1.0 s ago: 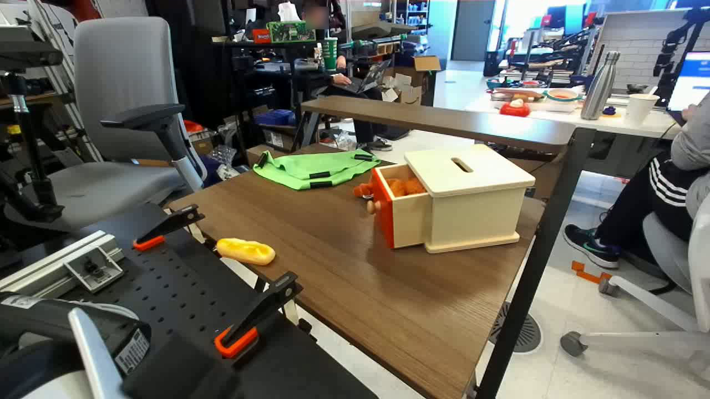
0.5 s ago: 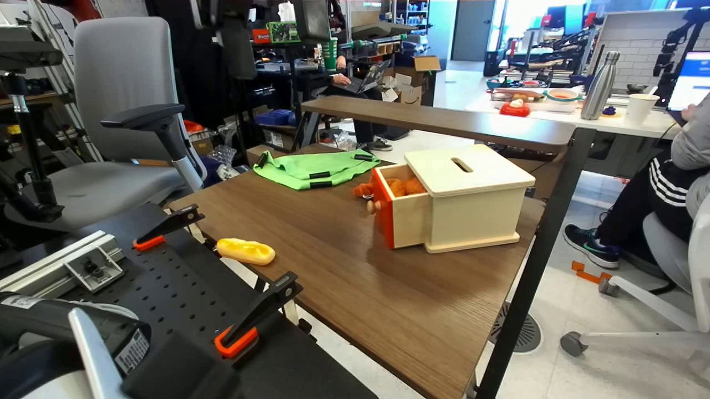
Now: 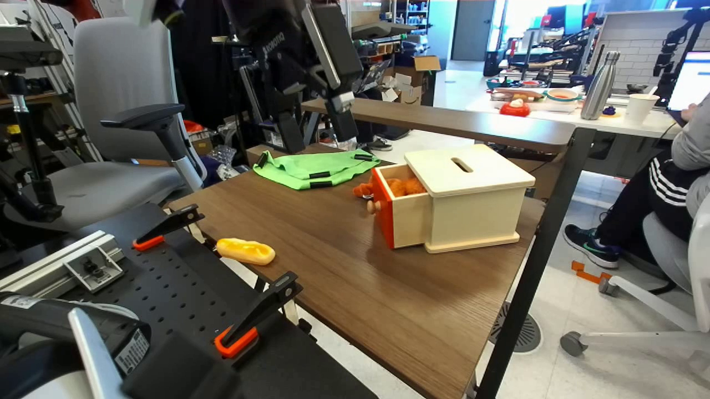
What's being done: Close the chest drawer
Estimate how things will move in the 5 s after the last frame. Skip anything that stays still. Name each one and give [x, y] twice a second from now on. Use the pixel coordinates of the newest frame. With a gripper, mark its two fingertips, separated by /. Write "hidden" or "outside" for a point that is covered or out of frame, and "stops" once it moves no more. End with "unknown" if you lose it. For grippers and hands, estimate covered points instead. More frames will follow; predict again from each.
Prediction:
gripper: [349, 139]/[301, 151] [358, 170]/[314, 174] [365, 199]/[326, 193] [363, 210]/[325, 202] [355, 214]/[321, 201] [348, 209]/[320, 188] [341, 203]/[325, 174] [363, 205]/[349, 174] [373, 213]/[358, 182] [384, 211]/[367, 180] [398, 207]/[380, 178]

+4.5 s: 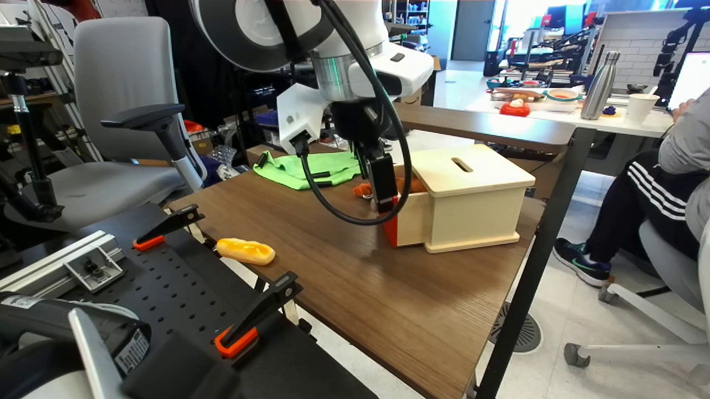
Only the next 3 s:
wooden drawer with red front: [419, 203] [430, 202] [440, 201] [449, 199] stops
gripper: [385, 210]/[368, 179] [398, 208]/[381, 178] [411, 216]/[392, 186] [422, 213]/[404, 184] [420, 224]/[401, 196] [398, 244]/[376, 217] [369, 243]/[343, 217]

